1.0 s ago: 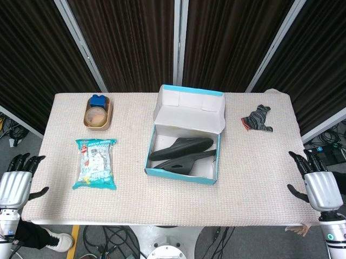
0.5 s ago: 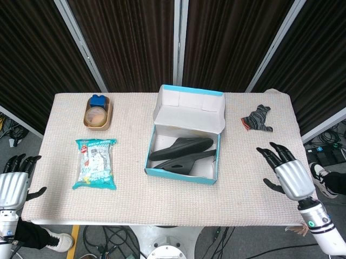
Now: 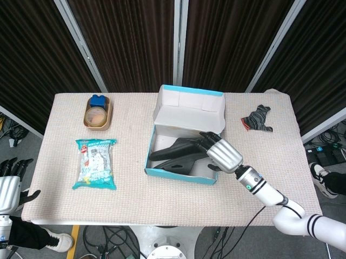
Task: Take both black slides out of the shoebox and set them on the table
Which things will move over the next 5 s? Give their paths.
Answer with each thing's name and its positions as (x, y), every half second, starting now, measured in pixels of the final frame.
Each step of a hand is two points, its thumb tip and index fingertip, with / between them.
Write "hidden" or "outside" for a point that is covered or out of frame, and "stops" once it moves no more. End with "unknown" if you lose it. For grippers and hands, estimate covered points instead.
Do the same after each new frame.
black slide sandal: (183, 163) (182, 162) (182, 157) (197, 140) (258, 145) (257, 159) stops
left robot hand: (40, 191)/(33, 160) (40, 190)/(33, 159) (40, 189)/(32, 158) (42, 187)/(35, 155) (46, 184)/(39, 153) (43, 187)/(36, 156) (67, 168)/(66, 137) (141, 160)/(154, 132) (177, 163)/(190, 138) (173, 166)/(184, 141) (173, 165)/(184, 141)
right robot hand: (209, 166)/(191, 141) (185, 165)/(170, 145) (179, 161)/(167, 143) (189, 149)/(180, 131) (256, 148)/(246, 127) (261, 160)/(254, 134) (272, 162)/(267, 125) (294, 153)/(299, 113) (294, 155)/(298, 115) (296, 156)/(303, 118) (297, 156)/(305, 118)

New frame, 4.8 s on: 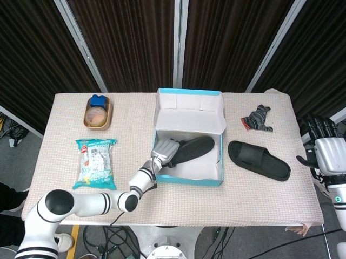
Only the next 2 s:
black slide sandal: (185, 151) (182, 151) (154, 127) (103, 138) (110, 152)
left robot hand: (175, 166)/(184, 142) (170, 163)/(184, 140) (138, 145)/(151, 114) (89, 159)/(96, 127) (92, 165)/(103, 138)
right robot hand: (297, 157)/(304, 118) (298, 155)/(306, 117) (298, 155)/(306, 116) (294, 156)/(301, 118) (292, 168)/(296, 130)

